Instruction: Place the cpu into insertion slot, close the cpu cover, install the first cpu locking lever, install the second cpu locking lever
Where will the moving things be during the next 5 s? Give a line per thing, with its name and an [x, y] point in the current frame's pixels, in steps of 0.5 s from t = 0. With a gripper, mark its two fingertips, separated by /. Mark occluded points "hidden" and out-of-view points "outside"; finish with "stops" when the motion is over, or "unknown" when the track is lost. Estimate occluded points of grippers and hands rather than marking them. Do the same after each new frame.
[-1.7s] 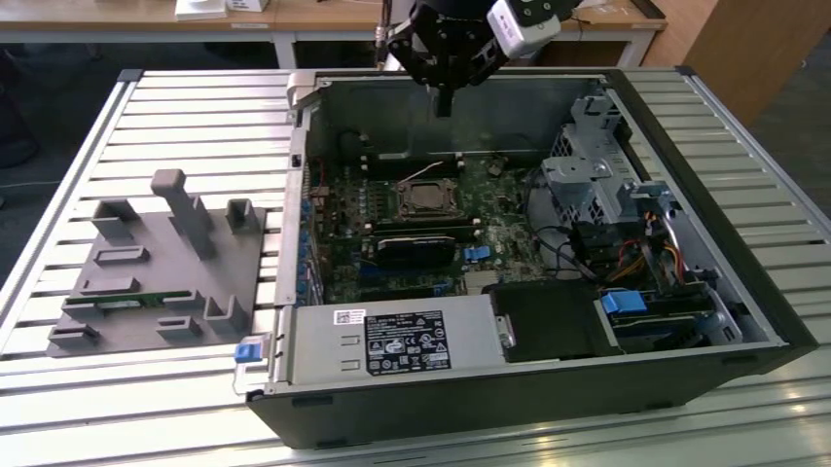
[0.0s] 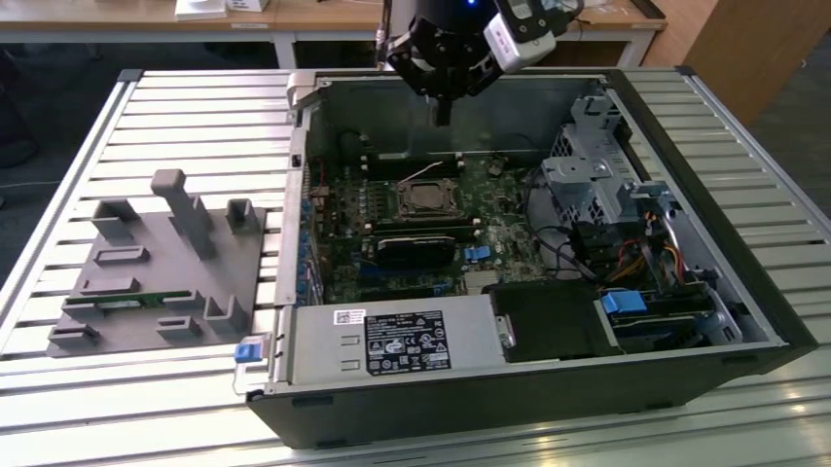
gripper: [440, 132]/[439, 132] [440, 134]/[439, 134] [440, 136]/[440, 136] [439, 140]/[439, 140] [438, 139]/[437, 139] [434, 140]/[434, 140] [432, 142]/[432, 142] [431, 145]/[430, 145] [429, 149]/[429, 149] stops

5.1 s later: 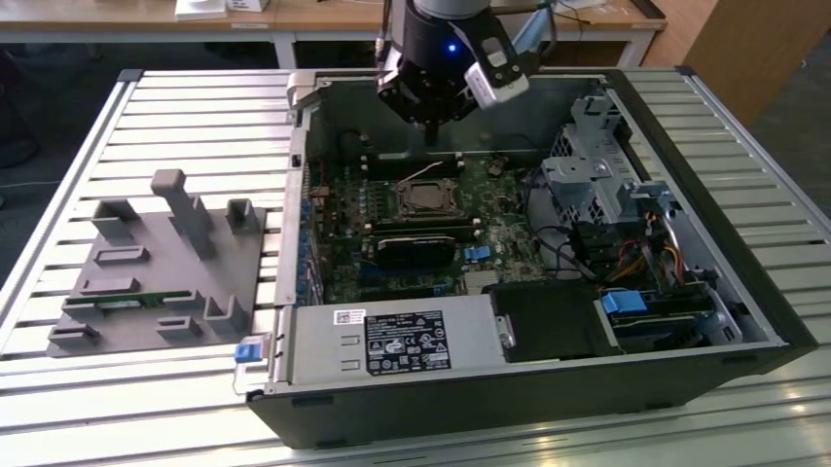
gripper: [428, 152]/[428, 152] [428, 155]/[427, 155] [427, 158]/[427, 158] [427, 160]/[427, 160] [426, 160]/[426, 160] [426, 162]/[425, 162] [425, 164]/[425, 164] [424, 166]/[424, 166] stops

